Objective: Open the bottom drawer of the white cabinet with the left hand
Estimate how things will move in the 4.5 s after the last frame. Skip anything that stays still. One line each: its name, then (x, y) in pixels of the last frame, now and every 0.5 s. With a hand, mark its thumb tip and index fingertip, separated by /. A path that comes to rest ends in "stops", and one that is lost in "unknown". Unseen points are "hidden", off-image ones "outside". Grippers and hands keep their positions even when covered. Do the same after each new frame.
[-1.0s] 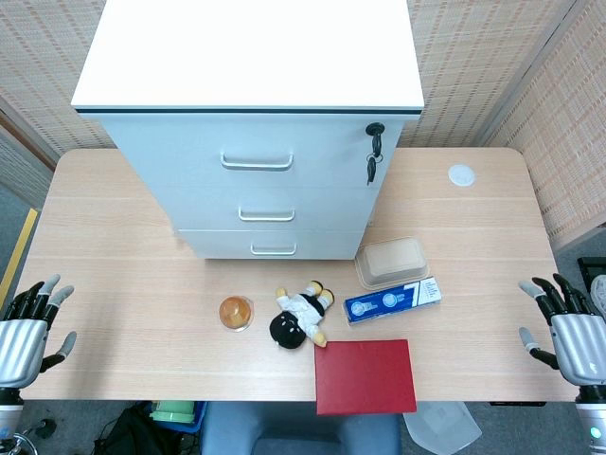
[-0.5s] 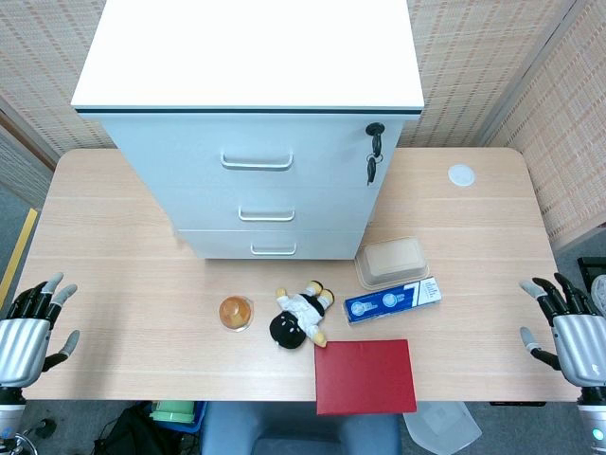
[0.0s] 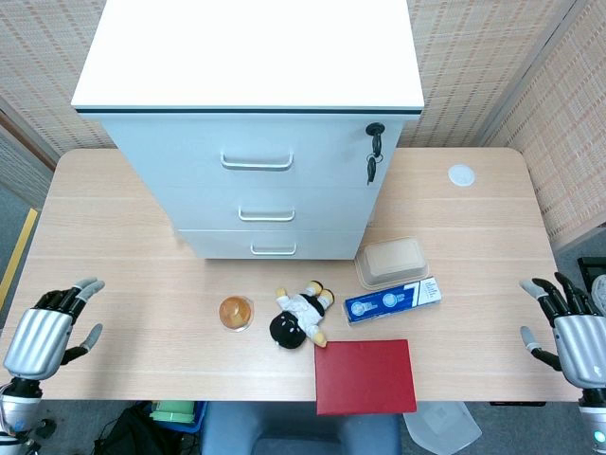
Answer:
white cabinet drawer: (272, 245) (272, 245) (272, 245) (272, 245) (272, 245) (272, 245) (272, 250) (272, 259) (271, 267) (271, 271)
left robot hand: (100, 325)/(103, 283) (161, 313)/(176, 280) (215, 294)/(233, 269) (239, 279)/(256, 254) (247, 274)/(262, 248) (248, 274)/(262, 249) (246, 286)/(261, 260) (245, 306)/(262, 279) (245, 322)/(262, 297) (246, 330)/(262, 307)
right robot hand: (523, 327)/(521, 282) (528, 324)/(526, 280) (530, 325)/(528, 281) (533, 326)/(531, 281) (541, 329)/(540, 284) (545, 330)/(544, 285) (546, 331)/(545, 286) (546, 333)/(545, 288) stops

